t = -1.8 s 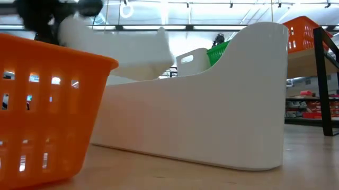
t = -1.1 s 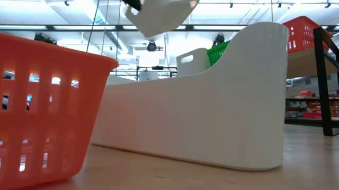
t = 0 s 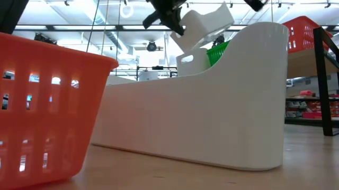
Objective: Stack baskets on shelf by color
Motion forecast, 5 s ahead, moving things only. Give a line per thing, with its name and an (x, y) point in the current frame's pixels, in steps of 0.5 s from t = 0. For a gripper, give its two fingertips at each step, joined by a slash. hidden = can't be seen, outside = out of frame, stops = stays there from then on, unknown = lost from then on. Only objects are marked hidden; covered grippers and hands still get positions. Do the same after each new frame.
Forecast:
small white bin with handles: (202, 27) (206, 35) (205, 41) (205, 47) (206, 50) (206, 51) (206, 51) (205, 51) (204, 51) (204, 56) (204, 60)
robot's left gripper: (183, 33)/(183, 33) (186, 41)/(186, 41) (184, 44)/(184, 45) (185, 43)/(183, 45) (185, 43)/(182, 45) (187, 42)/(183, 45) (187, 40)/(184, 44) (186, 41)/(183, 44) (186, 41)/(183, 44) (189, 38)/(184, 43) (184, 35)/(181, 41)

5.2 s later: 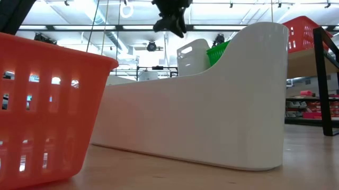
robot's left gripper: (186, 32)/(183, 36) (184, 37)/(182, 39) (170, 32)/(167, 29) (182, 9)/(182, 4) outside outside (162, 4)/outside (161, 9)/(161, 3) (159, 16)/(159, 11) (158, 17)/(159, 12) (123, 68)/(124, 67)

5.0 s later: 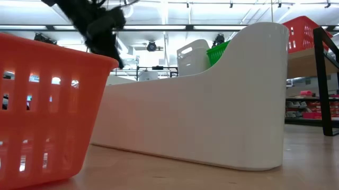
orange slotted basket: hidden hidden hidden hidden (89, 86) (147, 21) hidden hidden hidden hidden hidden
robot's left gripper: (123, 68)/(124, 67) (82, 86)/(84, 87) (66, 101)/(68, 103) (72, 112)/(71, 113) (98, 79)/(97, 79) (131, 7)/(130, 7) outside outside outside outside outside

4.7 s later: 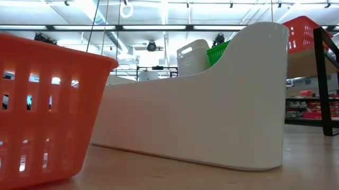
orange slotted basket: hidden (193, 0) (207, 2) (246, 3) (264, 1) (276, 1) (285, 8) (290, 16) (289, 22) (288, 22) (291, 28)
robot's left gripper: outside outside outside outside (149, 19)/(149, 16) (155, 14)/(155, 12) (152, 20)/(152, 18) (152, 18)/(152, 16) stops
robot's right gripper: outside outside outside outside outside outside outside (316, 6)/(315, 6) (316, 14)/(315, 14) (312, 14)/(311, 14) (316, 13)/(308, 15)

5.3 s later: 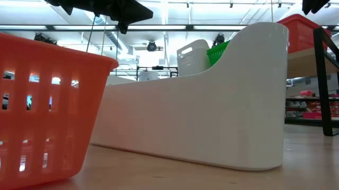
robot's left gripper: (153, 15)/(153, 13) (152, 18)/(152, 16) (150, 24)/(150, 22) (149, 25)/(149, 24) (147, 23)/(147, 21) (146, 25)/(146, 24) stops
robot's right gripper: (316, 13)/(307, 14) outside outside outside outside outside outside outside outside outside outside

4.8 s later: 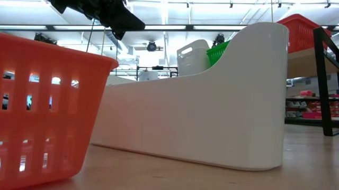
green slotted basket: hidden hidden hidden (231, 3) (200, 10) (221, 7) (243, 24) (242, 30) (239, 33) (236, 33) (237, 35)
robot's left gripper: (145, 27)/(144, 26) (145, 27)/(144, 26) (145, 27)/(145, 26) (144, 28)/(144, 27) (142, 33)/(141, 32) (141, 34)/(141, 33) (142, 35)/(142, 34) (143, 34)/(142, 33) stops
robot's right gripper: outside outside outside outside outside outside (257, 15)/(256, 15) (258, 19)/(257, 19) (254, 20)/(253, 20) (250, 24)/(249, 24) (252, 26)/(250, 26)

